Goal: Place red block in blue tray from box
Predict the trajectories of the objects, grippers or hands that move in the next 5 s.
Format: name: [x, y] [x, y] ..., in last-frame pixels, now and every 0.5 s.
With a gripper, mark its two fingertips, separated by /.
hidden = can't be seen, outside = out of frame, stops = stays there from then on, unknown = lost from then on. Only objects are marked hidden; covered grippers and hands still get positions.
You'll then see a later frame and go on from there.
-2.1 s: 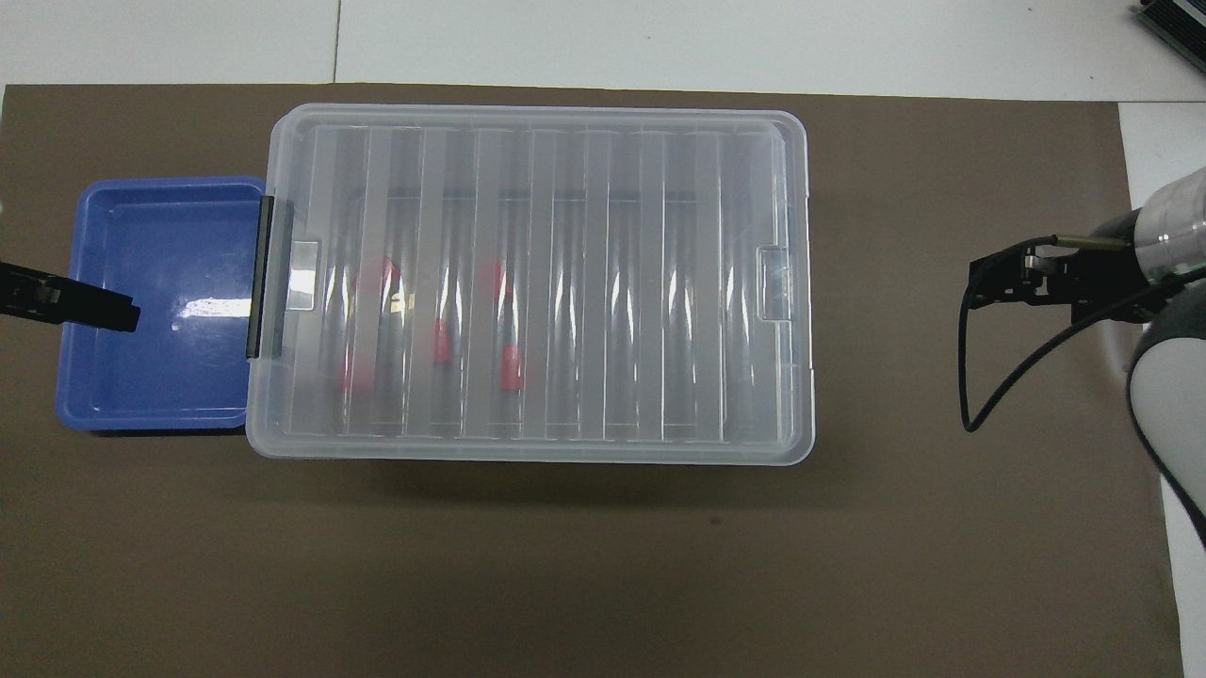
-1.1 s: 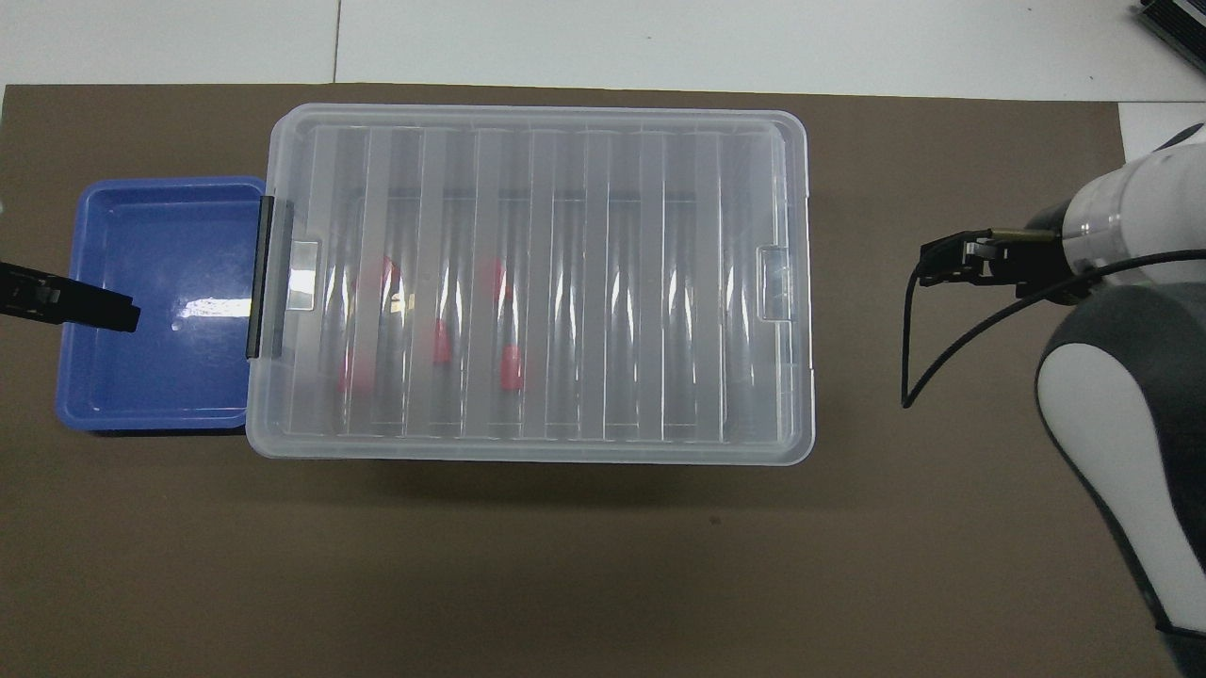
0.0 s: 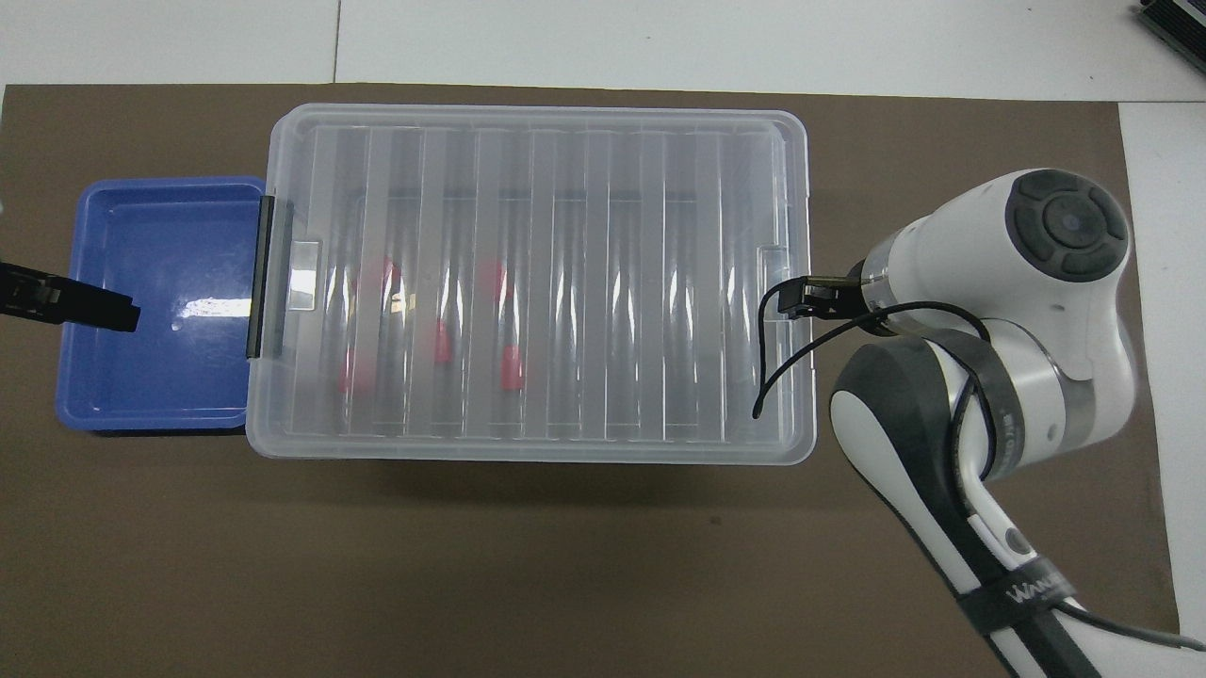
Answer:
clear plastic box lid: [537, 283] [591, 283] [671, 284] [711, 285] [746, 286] stops
robot's left gripper: [122, 315]/[23, 299] [122, 315]/[23, 299] [122, 315]/[23, 299] [122, 315]/[23, 299] [123, 327]/[25, 311] [142, 334]/[40, 322] [313, 282]/[219, 294] [414, 266]/[339, 282] [447, 297]/[383, 312] [459, 329]/[396, 336] [444, 339]/[415, 343]
robot's right gripper: [869, 320]/[794, 312] [918, 311]/[844, 311] [1003, 295]/[932, 313] [1052, 289]/[985, 319] [1068, 281]/[997, 311] [1070, 288]/[982, 294] [1080, 289]/[983, 279] [1085, 284]/[985, 274] [1085, 282]/[984, 273] [1096, 292]/[993, 282] [1102, 292]/[999, 281]

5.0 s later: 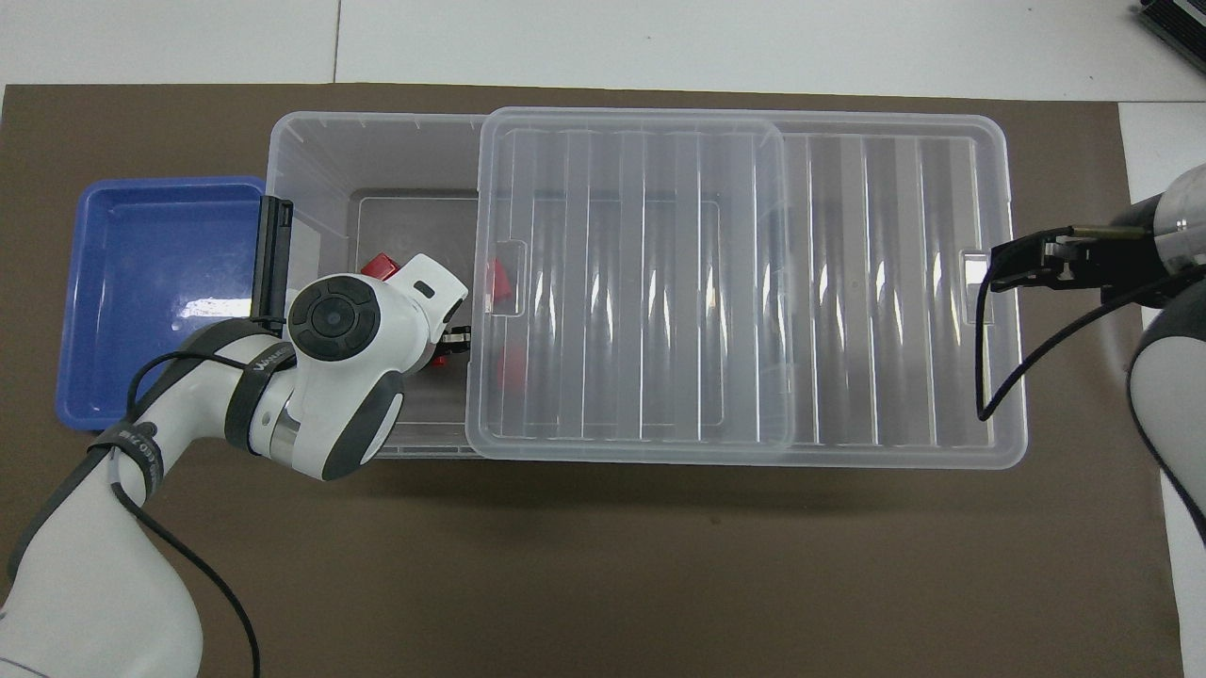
red block: [437, 345] [369, 323] [208, 286] [143, 296] [158, 306] [180, 305] stops
robot's left gripper: [444, 339]/[415, 343] [348, 304]/[318, 312] [136, 263]/[106, 261] [155, 288]/[128, 285] [170, 314]/[146, 312] [197, 307]/[173, 306] [196, 310]/[171, 309] [160, 287]/[84, 281] [53, 318]/outside [88, 334]/outside [114, 324]/[4, 322]
robot's right gripper: [1102, 292]/[999, 281] [1102, 292]/[999, 281] [1102, 292]/[999, 282] [1102, 292]/[999, 282] [1102, 292]/[999, 282] [1118, 293]/[1015, 280] [1118, 293]/[1015, 280] [1118, 293]/[1015, 280] [1120, 293]/[1017, 279] [1119, 286]/[1024, 272] [1085, 272]/[1068, 268]

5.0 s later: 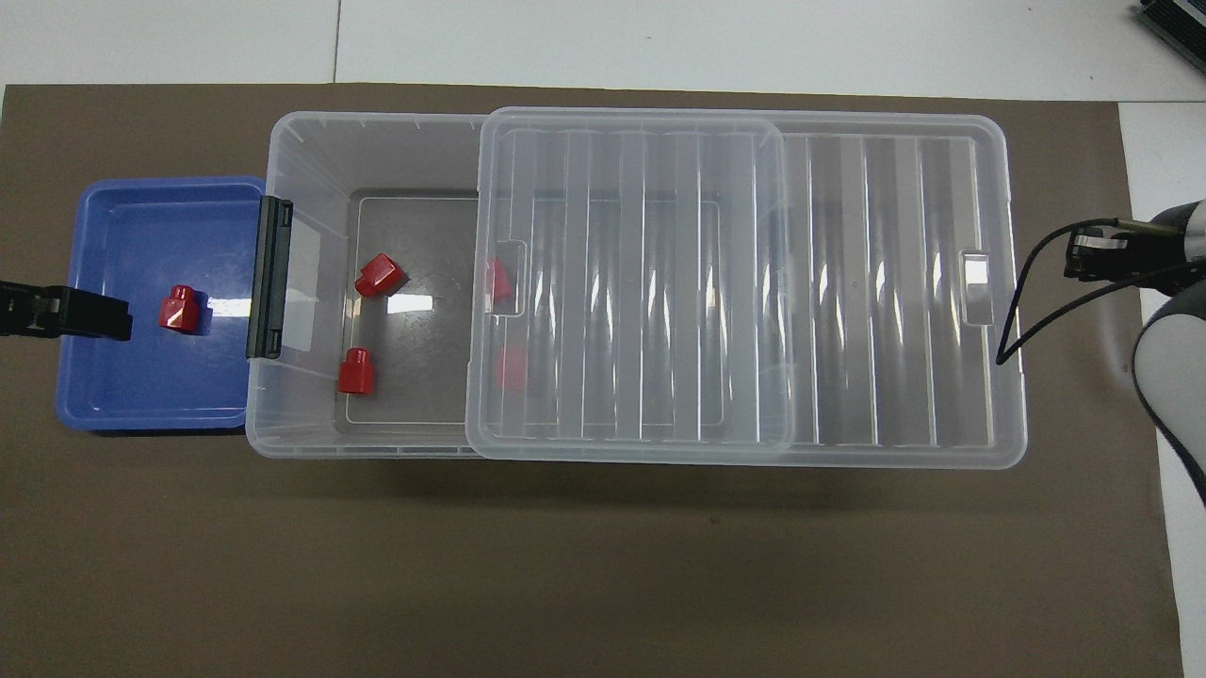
clear plastic box lid: [746, 286] [746, 286] [746, 286] [743, 286] [693, 286] [612, 284] [561, 283] [548, 283] [544, 283] stops
robot's left gripper: [114, 324]/[4, 322] [135, 323]/[26, 323] [135, 323]/[26, 323] [131, 323]/[22, 324] [132, 302]/[21, 302] stops
robot's right gripper: [1085, 272]/[1068, 268] [1066, 263]/[1065, 262] [1049, 269]/[1048, 269] [1035, 268]/[1034, 268] [946, 268]/[946, 268] [866, 276]/[865, 276] [835, 282]/[835, 282] [825, 285]/[825, 285] [822, 285]/[821, 285] [816, 285]/[815, 285] [863, 280]/[862, 280]

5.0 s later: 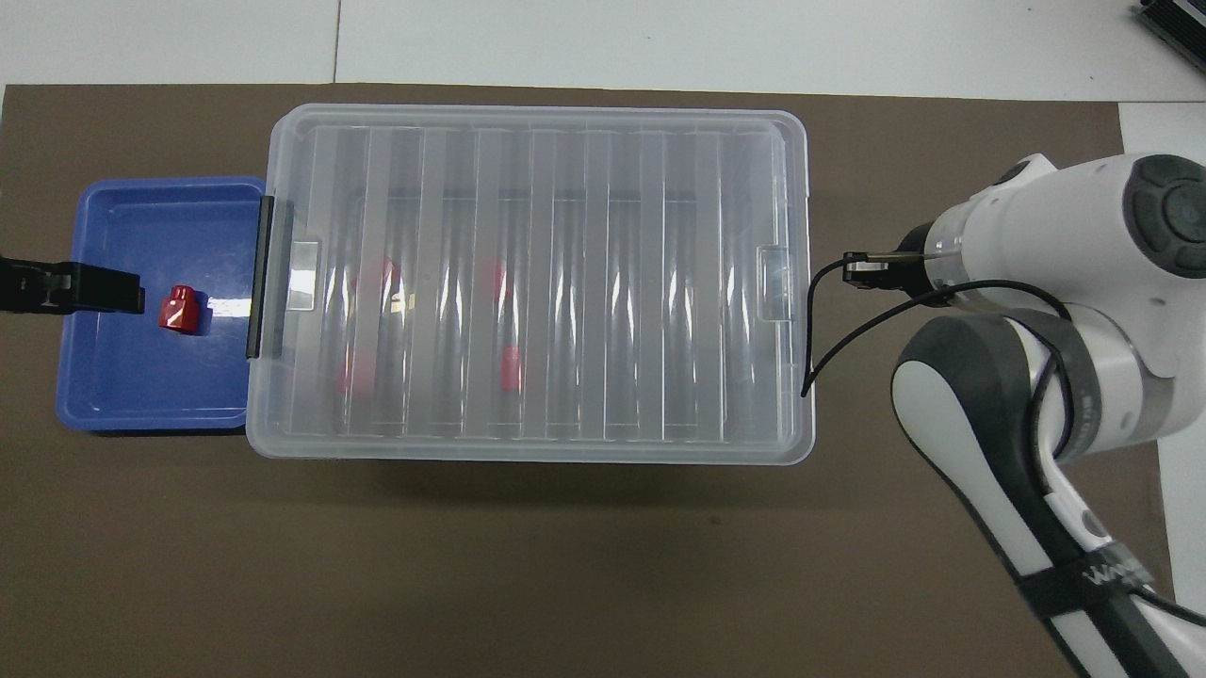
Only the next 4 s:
robot's right gripper: [863, 280]/[862, 280] [979, 284]/[917, 274] [1081, 281]/[986, 268] [1090, 276]/[992, 263] [1089, 278]/[991, 268] [1089, 288]/[991, 280] [1099, 309]/[998, 301] stops

